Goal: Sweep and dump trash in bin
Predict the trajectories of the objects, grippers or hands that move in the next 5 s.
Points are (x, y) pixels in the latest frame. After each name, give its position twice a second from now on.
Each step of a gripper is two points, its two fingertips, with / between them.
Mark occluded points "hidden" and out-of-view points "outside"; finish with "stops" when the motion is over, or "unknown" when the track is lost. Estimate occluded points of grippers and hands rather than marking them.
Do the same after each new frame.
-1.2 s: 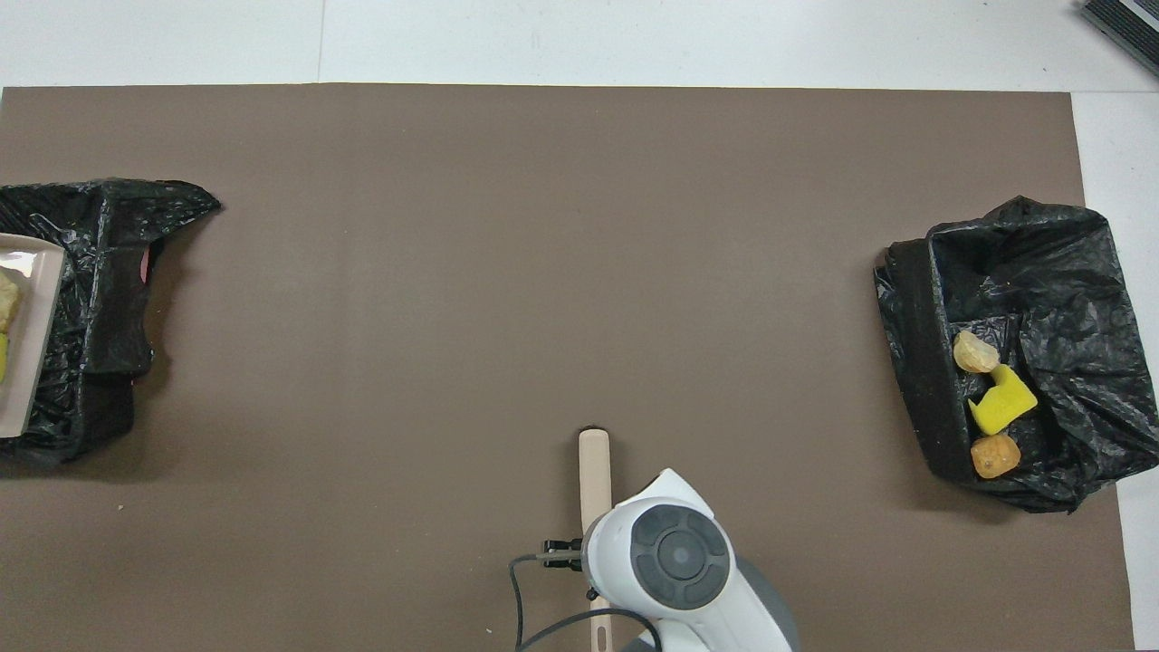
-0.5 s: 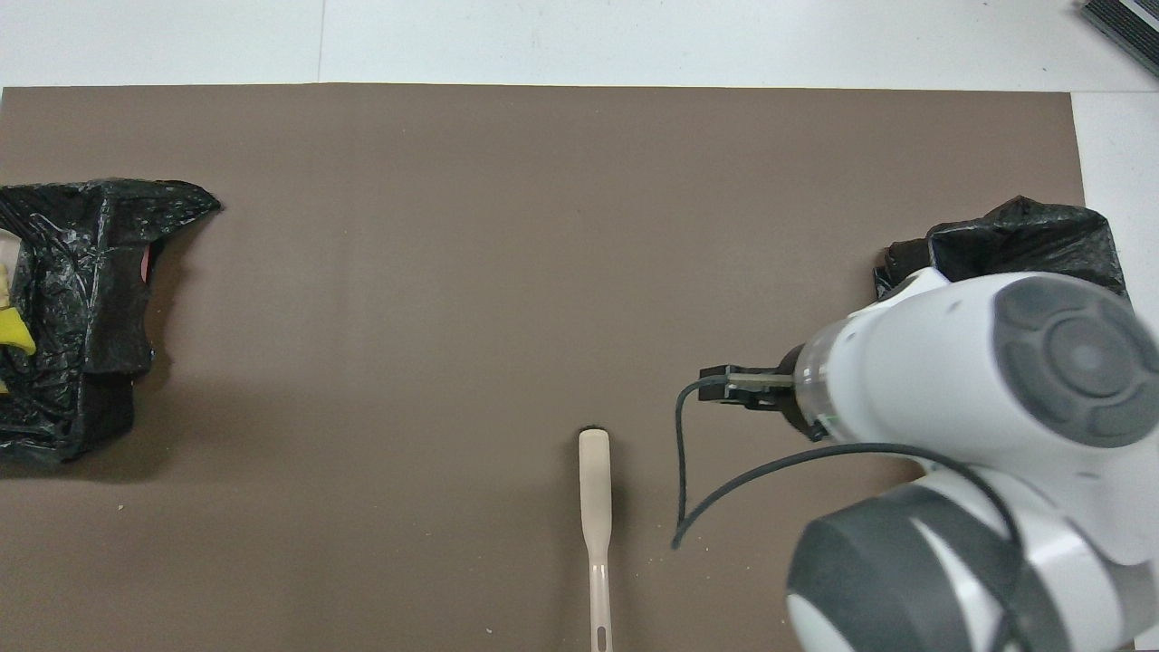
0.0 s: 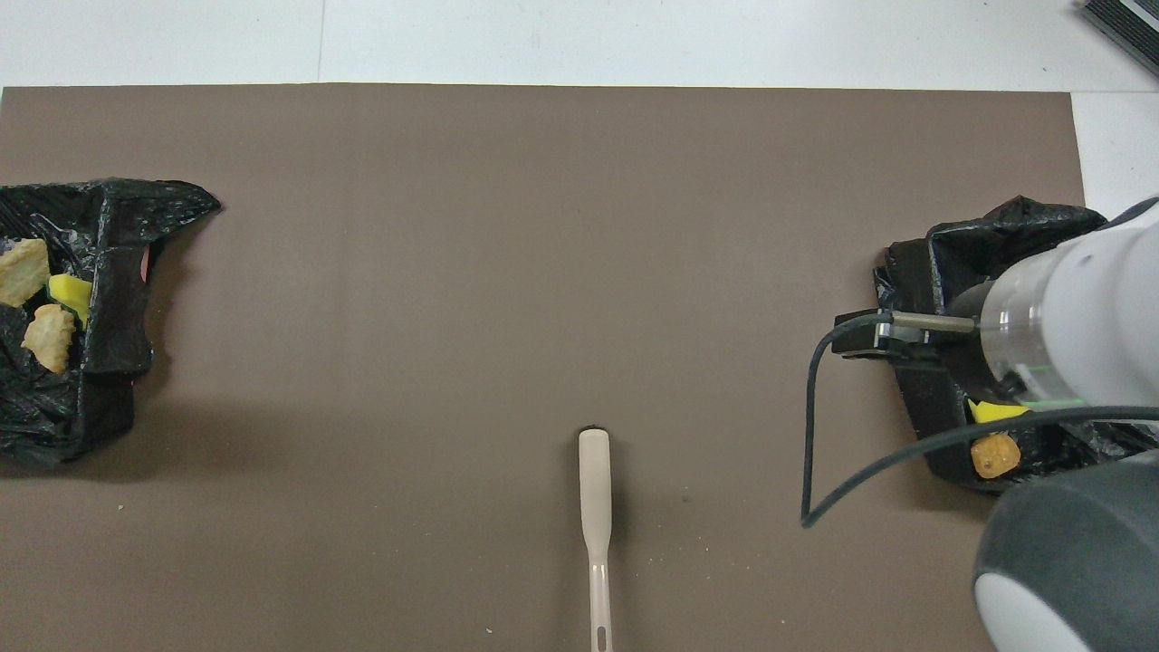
beige dustpan: hidden hidden hidden (55, 321) (173, 308) (307, 282) (424, 257) (511, 251) (557, 271) (572, 280) (572, 281)
robot's left gripper: outside outside outside outside (80, 378)/(55, 359) (217, 368)/(190, 354) (383, 358)/(356, 349) (514, 344)/(489, 340) (580, 345)/(557, 346) (581, 318)/(513, 324) (473, 244)/(400, 253)
robot's right gripper: (961, 363)/(852, 345) (1002, 330)/(892, 307) (1027, 335)/(919, 308) (1034, 327)/(926, 304) (1044, 323)/(936, 305) stops

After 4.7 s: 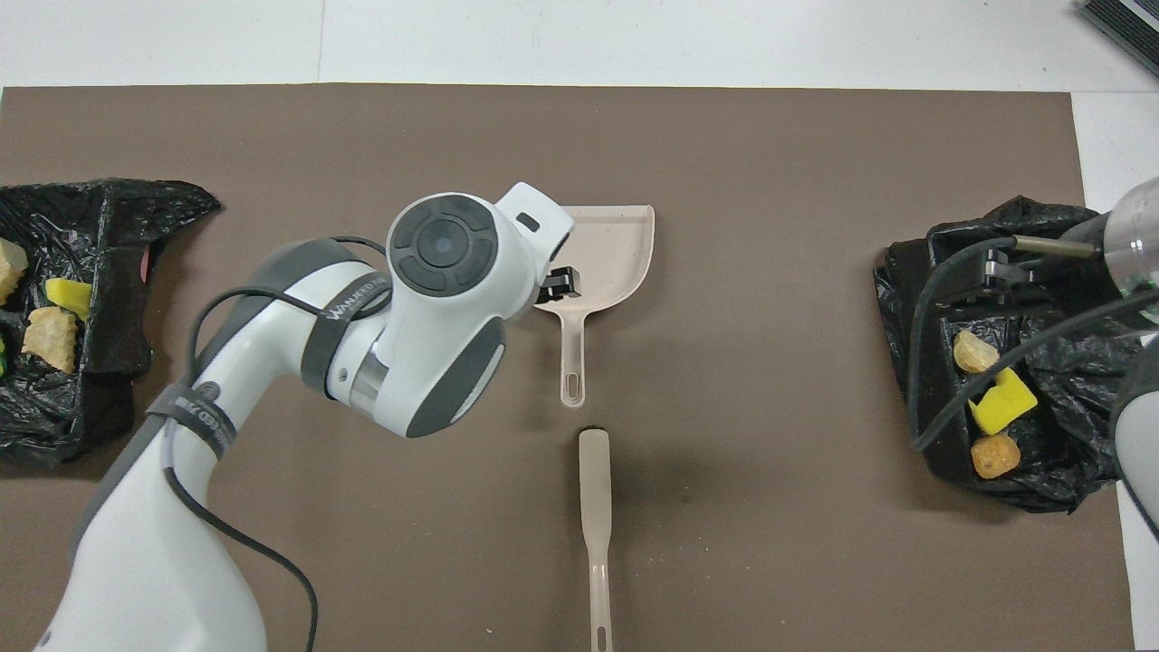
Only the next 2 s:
robot's left gripper: (556, 293)/(485, 303) (427, 226)/(352, 234) (286, 229)/(203, 226) (213, 255)/(121, 255) (163, 304)/(60, 303)

